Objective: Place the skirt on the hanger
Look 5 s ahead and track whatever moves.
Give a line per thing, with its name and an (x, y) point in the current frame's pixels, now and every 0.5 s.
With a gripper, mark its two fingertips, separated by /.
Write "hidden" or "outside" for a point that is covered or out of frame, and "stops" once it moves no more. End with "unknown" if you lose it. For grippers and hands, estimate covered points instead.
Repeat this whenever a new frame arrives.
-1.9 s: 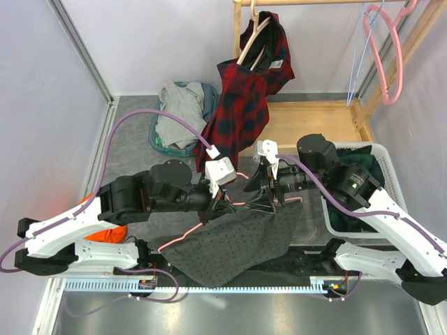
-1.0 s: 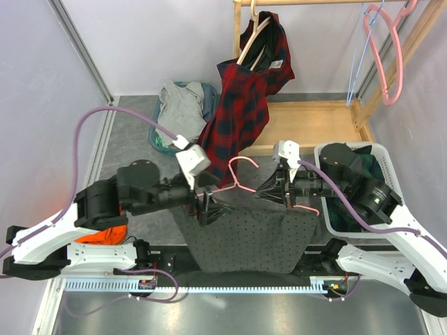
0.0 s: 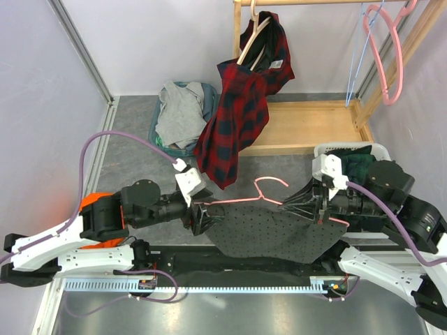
pink wire hanger: (269, 204) (273, 203) (263, 193) (243, 233) (237, 261) stops
grey dotted skirt: (274, 232) (268, 237) (251, 231) (231, 228) (233, 225) (233, 225) (233, 225) (233, 225) (233, 225) (236, 226) (239, 226)
robot's left gripper: (214, 194)/(225, 216) (218, 204)/(222, 214) (211, 194)/(216, 203) (212, 193)/(218, 201) (219, 198)/(219, 198) (210, 189)/(215, 192) (193, 178)/(211, 183) (194, 181)/(211, 186) stops
robot's right gripper: (277, 204)/(277, 204) (283, 206)/(283, 206) (278, 187)/(282, 178) (269, 187)/(280, 167) (257, 203)/(267, 186) (242, 252)/(248, 237) (235, 266)/(240, 253) (240, 266)/(244, 256) (241, 266)/(243, 261) (235, 267)/(238, 260) (235, 264)/(235, 264)

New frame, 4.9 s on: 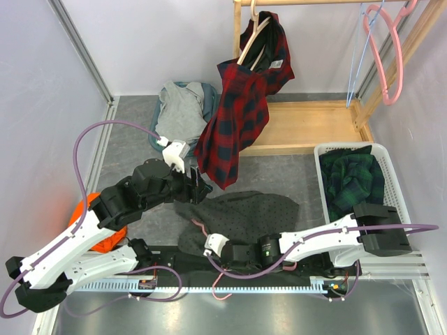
pink wire hanger: (237, 258) (238, 256) (235, 249) (250, 232) (251, 231) (251, 229) (243, 210) (231, 180) (232, 159) (245, 120) (273, 75)
grey dotted skirt: (237, 226) (245, 228) (237, 236) (248, 252) (255, 248) (254, 250) (238, 232) (215, 202) (221, 199) (233, 166) (262, 132)
red plaid skirt: (243, 98) (243, 98) (243, 98) (243, 98) (243, 98) (243, 98) (243, 98) (243, 98) (243, 98) (245, 94) (249, 89)
robot's left gripper: (195, 182)/(212, 187) (195, 182)/(212, 187) (194, 176)/(211, 182) (193, 171)/(208, 184) (208, 204)/(211, 224) (217, 211)/(220, 231) (223, 219)/(223, 219) (216, 194)/(216, 194) (218, 172)/(218, 172) (237, 132)/(237, 132) (266, 87)/(266, 87)
robot's right gripper: (236, 264)/(236, 263) (235, 259)/(235, 259) (239, 250)/(239, 250) (246, 226)/(246, 226) (248, 223)/(248, 223) (247, 224)/(247, 224) (252, 217)/(252, 217) (250, 213)/(264, 194) (263, 195)/(284, 185) (251, 202)/(273, 196) (243, 222)/(261, 214)

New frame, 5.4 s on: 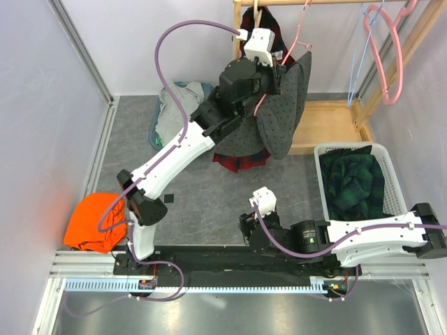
pink wire hanger: (286, 57) (279, 47) (275, 44) (275, 55) (276, 59) stops
grey dotted skirt: (272, 112) (275, 97) (272, 94) (270, 97) stops
green plaid skirt: (352, 186) (352, 186) (352, 186) (352, 186) (352, 186) (352, 186) (352, 186) (352, 187) (350, 181) (345, 151) (310, 160)
red plaid skirt: (252, 91) (249, 91) (248, 93) (245, 93) (244, 95) (243, 97) stops
robot's left gripper: (284, 67)/(284, 67) (279, 53)/(279, 53) (272, 48)/(272, 48) (264, 57)/(279, 56) (247, 54)/(275, 58) (203, 137)/(225, 147) (202, 188)/(220, 195) (202, 193)/(219, 200) (200, 191)/(218, 198) (195, 185)/(214, 190) (190, 182)/(210, 187)
robot's right gripper: (240, 224)/(257, 215) (240, 224)/(257, 215) (240, 224)/(257, 215) (242, 223)/(260, 214) (249, 197)/(274, 193) (282, 163)/(307, 169) (339, 167)/(360, 184) (344, 190)/(353, 199) (363, 165)/(363, 165) (366, 117)/(366, 117) (334, 112)/(334, 112)

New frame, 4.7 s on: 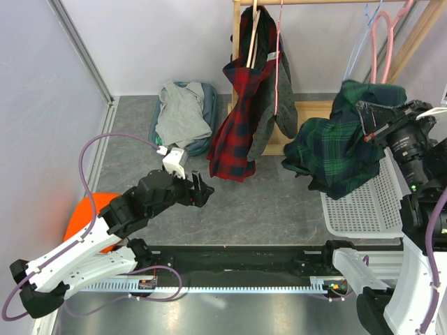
green plaid skirt: (344, 140) (290, 171) (302, 166) (273, 191) (272, 203) (272, 213) (272, 214) (272, 216) (273, 219) (273, 228) (276, 232)
robot's left gripper: (194, 183)/(213, 188) (190, 181)/(210, 185) (194, 178)/(215, 183) (198, 177)/(219, 182) (209, 182)/(229, 187) (215, 190)/(234, 195) (214, 190)/(233, 195) (212, 188)/(231, 193) (212, 186)/(232, 190) (220, 188)/(237, 194) (226, 186)/(242, 193)
robot's right gripper: (363, 102)/(363, 102) (319, 131)/(319, 131) (324, 114)/(324, 114) (280, 164)/(280, 164) (281, 198)/(295, 200) (262, 174)/(280, 170) (247, 176)/(266, 170) (260, 181)/(260, 181) (264, 202)/(264, 202) (273, 203)/(273, 203) (283, 200)/(283, 200)

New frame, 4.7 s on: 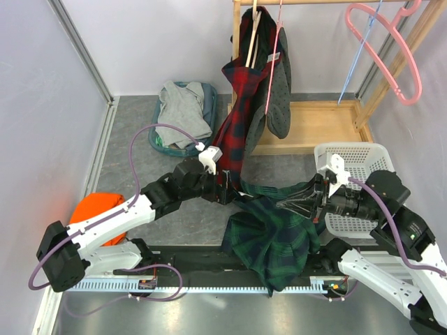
green plaid skirt: (274, 231) (278, 232) (281, 234) (263, 208) (242, 183) (239, 206) (239, 216) stops
red plaid skirt: (242, 100) (241, 100) (240, 100) (237, 95) (234, 91) (237, 96) (240, 100) stops
robot's left gripper: (221, 187)/(238, 193) (226, 192)/(241, 198) (233, 199)/(233, 199) (197, 175)/(197, 175) (176, 144)/(176, 144) (189, 191)/(189, 191) (195, 196)/(195, 196) (199, 196)/(199, 196) (200, 196)/(200, 196) stops
robot's right gripper: (277, 200)/(277, 200) (288, 198)/(288, 198) (297, 194)/(297, 194) (298, 156)/(298, 156) (289, 138)/(289, 138) (278, 186)/(279, 186) (285, 154)/(307, 158) (315, 81)/(346, 90) (382, 52)/(413, 68) (392, 63)/(408, 73) (394, 67)/(394, 67)

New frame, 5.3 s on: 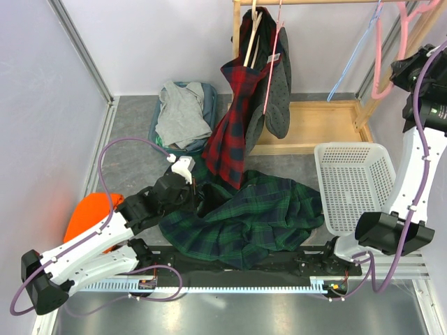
pink wire hanger: (274, 57) (274, 57) (273, 57) (265, 55) (258, 52) (264, 53) (274, 57) stops
grey dotted skirt: (272, 97) (272, 97) (270, 97) (259, 99) (246, 99) (257, 96) (275, 94) (269, 95) stops
thick pink plastic hanger: (394, 40) (401, 54) (337, 129) (297, 144) (285, 155) (264, 174) (255, 184) (258, 184) (259, 185) (255, 186) (241, 181)
blue wire hanger: (355, 50) (357, 51) (357, 51) (346, 49) (361, 51) (361, 49) (366, 47) (366, 47) (360, 50) stops
red plaid skirt: (240, 100) (240, 100) (240, 100) (236, 99) (229, 92) (230, 92) (236, 98) stops
robot's left gripper: (203, 197)/(203, 197) (204, 197)/(204, 197) (204, 196)/(204, 196) (205, 194)/(205, 194) (203, 191)/(203, 191) (195, 184)/(195, 184) (185, 183)/(185, 183) (184, 176)/(184, 176) (184, 172)/(184, 172) (183, 170)/(183, 170) (196, 177)/(196, 177)
robot's right gripper: (399, 65)/(399, 65) (406, 77)/(406, 77) (345, 146)/(345, 146) (313, 161)/(313, 161) (305, 172)/(305, 172) (286, 194)/(286, 194) (294, 195)/(294, 195) (295, 196)/(295, 196) (297, 197)/(297, 197) (293, 198)/(293, 198) (273, 185)/(273, 185)

